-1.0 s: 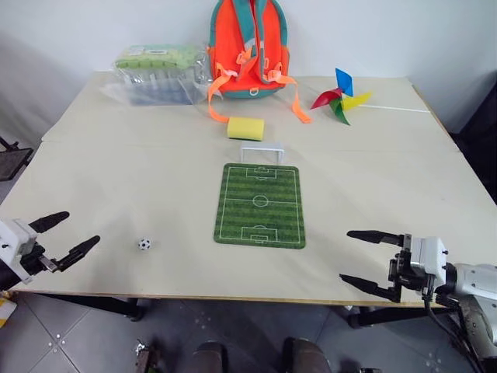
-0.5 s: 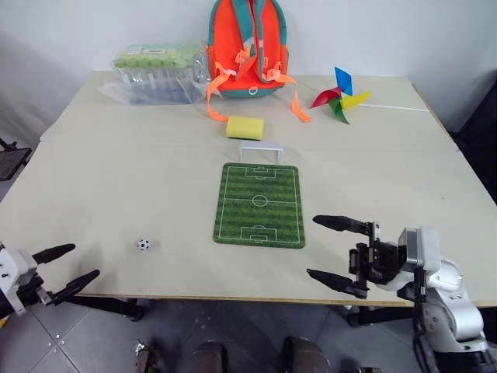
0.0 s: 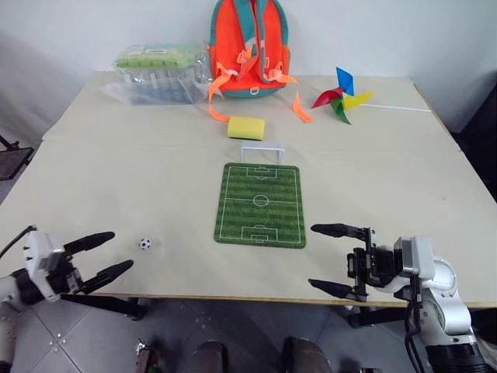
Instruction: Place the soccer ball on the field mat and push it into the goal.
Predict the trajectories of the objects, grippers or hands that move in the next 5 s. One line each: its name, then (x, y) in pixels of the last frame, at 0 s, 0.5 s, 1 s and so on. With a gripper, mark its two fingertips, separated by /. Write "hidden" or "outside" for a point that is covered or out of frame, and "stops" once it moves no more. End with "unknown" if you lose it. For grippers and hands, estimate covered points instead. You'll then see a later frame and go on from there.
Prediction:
small black and white soccer ball: (144, 244) (144, 244) (182, 221) (263, 225) (263, 229) (261, 234) (263, 235) (263, 233) (263, 226) (258, 200) (260, 178)
left gripper: (115, 234)/(133, 263) (144, 238)/(153, 251) (184, 214)/(189, 226) (266, 220)/(269, 232) (269, 225)/(269, 239) (257, 214)/(259, 237) (216, 239)/(216, 261) (256, 250)/(256, 259) (274, 222)/(276, 227) (248, 166)/(250, 170) (180, 205)/(183, 209)
right gripper: (311, 228)/(308, 281) (311, 228)/(306, 280) (336, 231)/(328, 279) (383, 246)/(370, 290) (377, 242)/(360, 285) (366, 239)/(350, 281) (362, 233)/(345, 275) (369, 243)/(354, 285) (377, 247)/(358, 286) (387, 232)/(355, 263) (401, 204)/(363, 223)

